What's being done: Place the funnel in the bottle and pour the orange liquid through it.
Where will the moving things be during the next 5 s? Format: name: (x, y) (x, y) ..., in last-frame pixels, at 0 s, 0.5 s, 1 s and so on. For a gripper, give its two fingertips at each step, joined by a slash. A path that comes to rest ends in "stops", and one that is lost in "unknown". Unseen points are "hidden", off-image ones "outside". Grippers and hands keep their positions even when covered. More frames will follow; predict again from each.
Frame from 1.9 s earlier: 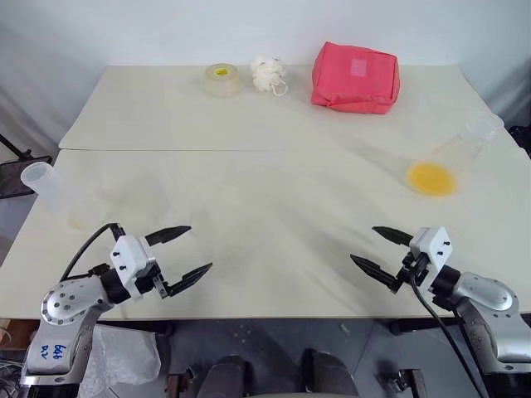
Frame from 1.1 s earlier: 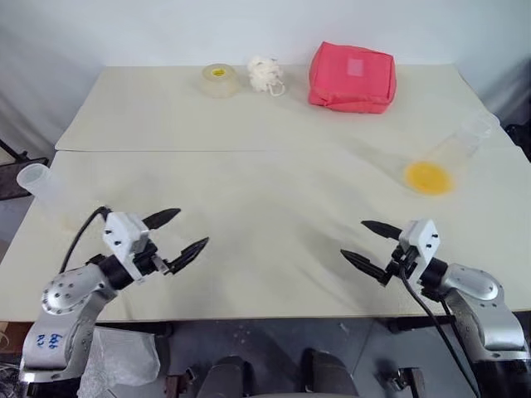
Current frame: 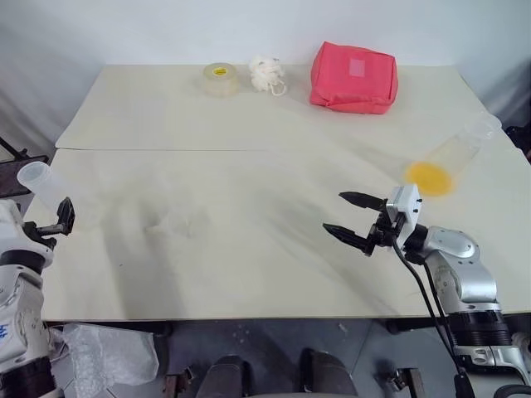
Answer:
small translucent conical flask: (68, 198) (68, 198) (68, 197) (216, 169) (289, 175) (297, 192) (300, 199) stops
left gripper: (18, 201)/(68, 197) (25, 181)/(74, 175) (35, 179)/(71, 175) (206, 148)/(227, 163) (289, 154)/(302, 178) (295, 169)/(307, 199) (256, 180)/(276, 208) (173, 191)/(203, 213) (107, 207)/(148, 221) (127, 213)/(154, 223) (147, 219)/(160, 224)
right gripper: (339, 194)/(322, 224) (339, 196)/(322, 226) (339, 194)/(322, 224) (356, 205)/(339, 236) (368, 210)/(349, 241) (371, 213)/(350, 244) (372, 214)/(351, 245) (368, 212)/(353, 246) (361, 209)/(351, 246) (358, 210)/(348, 247) (355, 211)/(345, 247)

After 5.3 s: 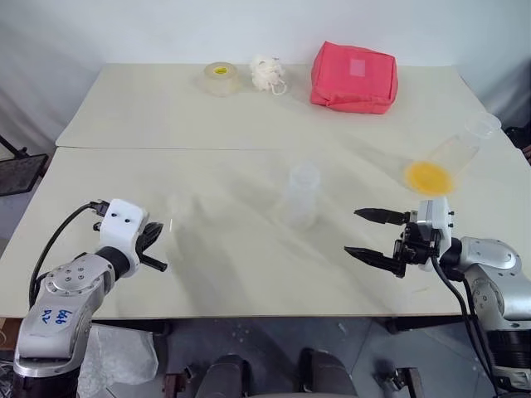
clear plastic funnel: (173, 216) (172, 184) (213, 135) (252, 123) (274, 130) (285, 141) (288, 158) (290, 166) (297, 161) (302, 158) (304, 158)
left gripper: (159, 222)/(163, 225) (160, 188)/(163, 191) (202, 139)/(205, 142) (242, 134)/(244, 136) (261, 146)/(262, 148) (271, 156)/(273, 156) (274, 169)/(276, 167) (276, 174)/(279, 172) (283, 170)/(286, 168) (288, 168)/(290, 166) (289, 169)/(296, 164)
right gripper: (353, 212)/(344, 247) (355, 209)/(344, 245) (361, 201)/(346, 237) (368, 198)/(348, 234) (369, 193)/(348, 230) (367, 196)/(345, 231) (364, 205)/(340, 238) (362, 210)/(338, 242) stops

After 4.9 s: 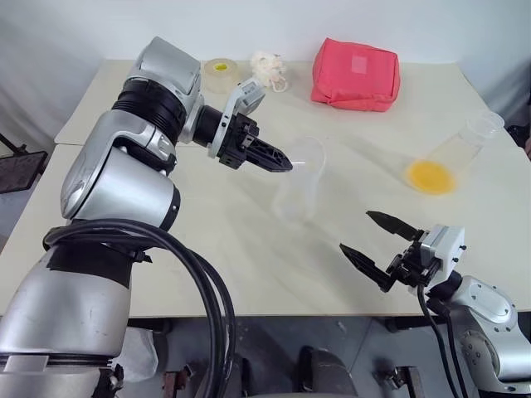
small translucent conical flask: (298, 192) (297, 191) (297, 191) (297, 191) (295, 191) (290, 191) (285, 191) stops
clear plastic funnel: (304, 158) (304, 158) (304, 158) (304, 158) (301, 158) (295, 158) (291, 158) stops
tall clear plastic carafe: (452, 157) (452, 157) (452, 157) (452, 157) (450, 155) (444, 152) (439, 150) (421, 143) (382, 129) (355, 119) (355, 104)
left gripper: (290, 169)/(293, 167) (283, 167)/(306, 149) (263, 169)/(282, 168) (239, 171)/(248, 199) (234, 162)/(241, 202) (239, 155)/(249, 197) (236, 155)/(249, 197) (234, 155)/(247, 198) (234, 157)/(244, 198) (237, 157)/(244, 198) (239, 155)/(246, 197)
right gripper: (366, 212)/(339, 244) (365, 208)/(339, 240) (402, 205)/(370, 232) (449, 201)/(408, 221) (490, 182)/(443, 190) (491, 146)/(444, 148) (480, 131)/(434, 132) (452, 116)/(415, 122) (400, 97)/(364, 119) (352, 98)/(326, 132) (334, 100)/(319, 133)

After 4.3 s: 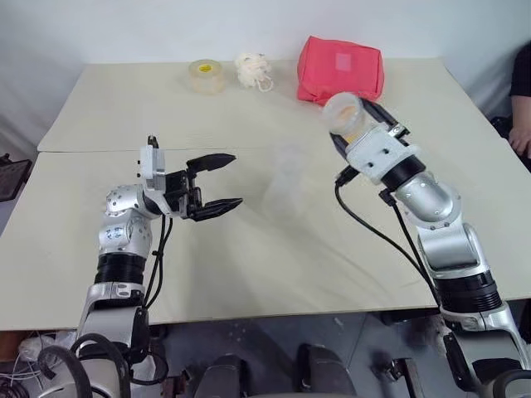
tall clear plastic carafe: (355, 125) (355, 110) (355, 95) (351, 90) (347, 88) (345, 84) (345, 81) (344, 76) (344, 73) stops
left gripper: (236, 158)/(243, 199) (238, 155)/(245, 197) (240, 153)/(247, 196) (241, 152)/(249, 194) (243, 151)/(250, 193) (244, 150)/(252, 192) (244, 149)/(252, 192) (244, 151)/(252, 192) (243, 156)/(252, 194) stops
right gripper: (359, 98)/(329, 131) (341, 99)/(322, 133) (323, 101)/(315, 134) (312, 103)/(309, 136) (306, 106)/(306, 137) (304, 106)/(305, 137) (303, 105)/(306, 135) stops

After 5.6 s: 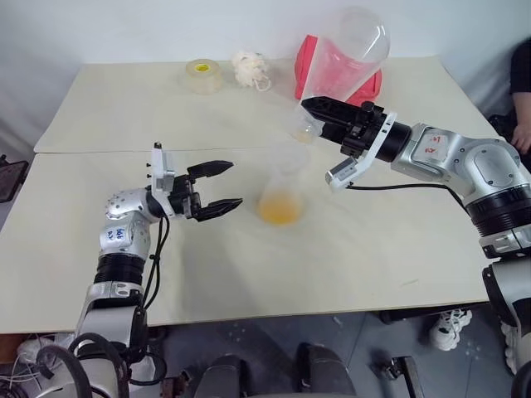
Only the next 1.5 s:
tall clear plastic carafe: (343, 70) (376, 84) (407, 140) (390, 167)
left gripper: (234, 163)/(243, 199) (225, 167)/(235, 204) (217, 172)/(227, 208) (214, 166)/(227, 199)
right gripper: (300, 102)/(307, 130) (356, 77)/(339, 111) (435, 105)/(397, 115) (435, 133)/(389, 138)

